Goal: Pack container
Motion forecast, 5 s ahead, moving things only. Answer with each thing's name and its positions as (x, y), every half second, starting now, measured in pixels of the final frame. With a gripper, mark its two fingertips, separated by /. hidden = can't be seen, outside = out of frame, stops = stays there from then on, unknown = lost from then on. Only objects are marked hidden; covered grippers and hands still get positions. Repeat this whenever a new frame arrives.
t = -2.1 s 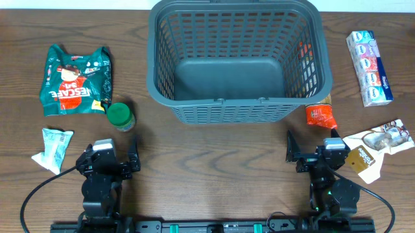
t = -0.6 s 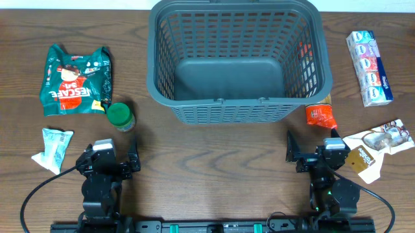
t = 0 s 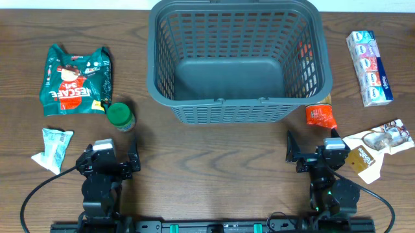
robot's right gripper: (292, 133)/(326, 130) (292, 133)/(326, 130) (292, 133)/(327, 130) (306, 127)/(342, 131) (373, 79)/outside (414, 34)/outside (391, 63)/outside (380, 62)/outside (373, 50)/(411, 42) (341, 65)/(369, 69) (312, 63)/(340, 68)

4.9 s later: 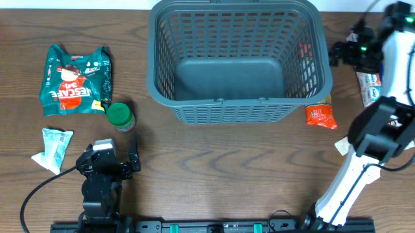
orange spaghetti packet: (314, 83) (314, 83) (314, 83) (347, 68) (380, 54) (372, 38) (301, 26) (237, 42) (230, 66) (238, 70) (235, 81)
robot's right gripper: (322, 63)/(349, 69) (303, 78)/(329, 82) (302, 92)/(326, 95) (317, 92)/(318, 92) (356, 73)/(357, 73) (396, 51)/(397, 51) (307, 28)/(308, 27) (247, 60)/(248, 59) (242, 78)/(242, 78) (249, 83)/(249, 83) (248, 91)/(248, 91)

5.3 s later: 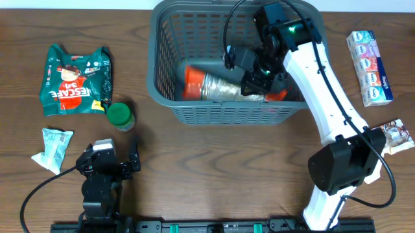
multicoloured tissue multipack: (370, 68) (370, 68) (370, 68) (370, 68) (370, 68) (370, 68) (370, 68) (369, 68) (372, 64) (390, 47) (373, 31)
robot's right gripper: (244, 91)/(248, 80) (256, 57)/(284, 32) (377, 48)/outside (387, 50)/outside (377, 62)/(414, 67) (363, 77)/(393, 82) (362, 79)/(392, 81) (360, 81)/(390, 83) (355, 90)/(377, 92) (367, 94)/(371, 95) (399, 36)/(405, 36)

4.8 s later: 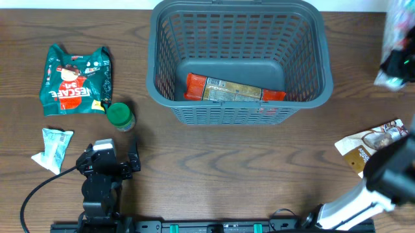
multicoloured tissue multipack: (399, 38) (343, 24) (270, 38) (238, 54) (232, 65) (235, 74) (237, 82) stops
robot's right gripper: (391, 66)/(396, 67) (357, 35)/(364, 32) (298, 72)/(302, 67) (264, 79)/(266, 75) (255, 86)/(257, 81) (252, 95)/(262, 76) (254, 79)/(278, 55) (359, 54)/(396, 77) (410, 83)/outside outside (381, 133)/(401, 164)

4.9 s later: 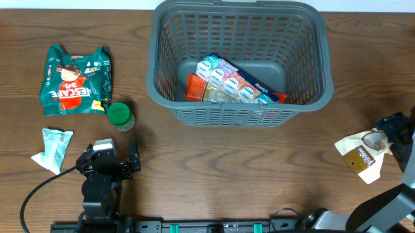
white and brown snack pouch: (374, 148) (374, 148) (374, 148) (373, 150) (368, 152) (366, 151) (399, 99) (353, 36) (300, 32) (280, 38) (279, 52)
robot's right gripper: (385, 134)/(404, 165) (376, 127)/(398, 157) (368, 127)/(389, 154) (363, 129)/(383, 155) (366, 146)/(376, 163) (370, 151)/(370, 151) outside (358, 28)/(358, 28) (296, 25)/(296, 25) (283, 36)/(283, 36) (282, 53)/(282, 53)

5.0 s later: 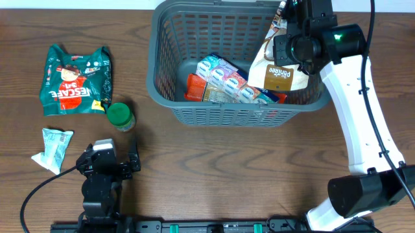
white and brown snack pouch: (279, 52) (262, 84) stops
robot's left gripper: (93, 145)/(129, 141) (93, 145)/(129, 141) (93, 145)/(129, 141) (93, 145)/(129, 140) (87, 141)/(124, 136) (74, 88)/(117, 87) (69, 62)/(115, 61) (51, 78)/(84, 54) (70, 77)/(85, 47) (74, 90)/(79, 56) (75, 103)/(80, 71)
robot's right gripper: (282, 53)/(282, 53) (266, 53)/(301, 50) (329, 14)/(376, 25) (375, 32)/outside (373, 37)/outside stops

